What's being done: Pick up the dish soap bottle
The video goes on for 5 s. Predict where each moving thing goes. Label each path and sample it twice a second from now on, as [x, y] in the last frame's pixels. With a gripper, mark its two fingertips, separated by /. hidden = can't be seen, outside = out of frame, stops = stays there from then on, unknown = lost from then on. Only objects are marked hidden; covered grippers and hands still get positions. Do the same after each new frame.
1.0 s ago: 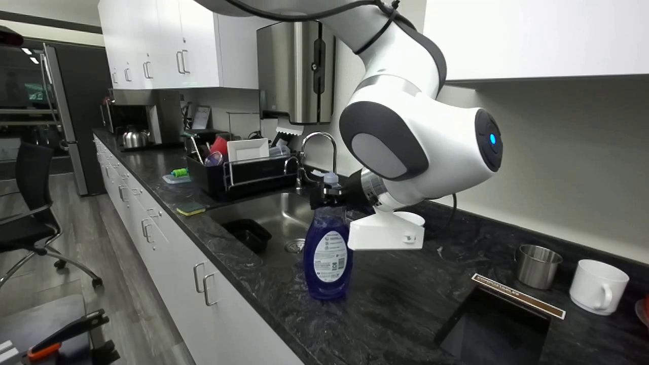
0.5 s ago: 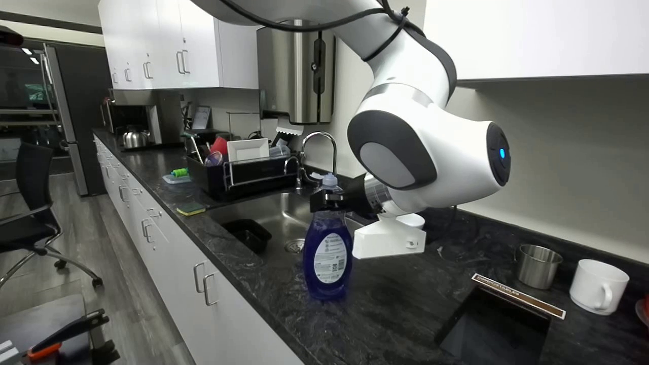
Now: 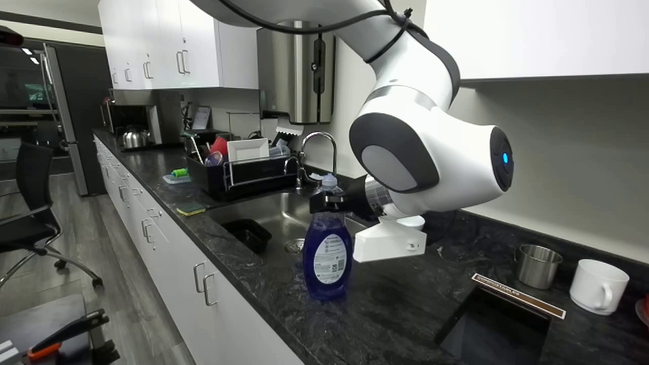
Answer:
gripper: [341, 211]/[313, 211] [344, 212]/[317, 212] [350, 200]/[316, 200] [352, 199]/[318, 199] [361, 209]/[325, 209] [372, 227]/[334, 229] [389, 239]/[350, 243] [415, 245]/[373, 249] [419, 240]/[374, 239] [415, 236]/[369, 231] [400, 234]/[352, 225]

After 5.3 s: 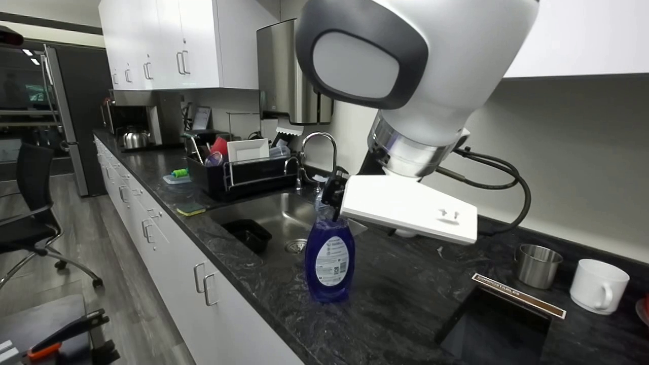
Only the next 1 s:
gripper: [389, 231]/[339, 220] [362, 220]/[310, 208] [340, 215]/[288, 203]

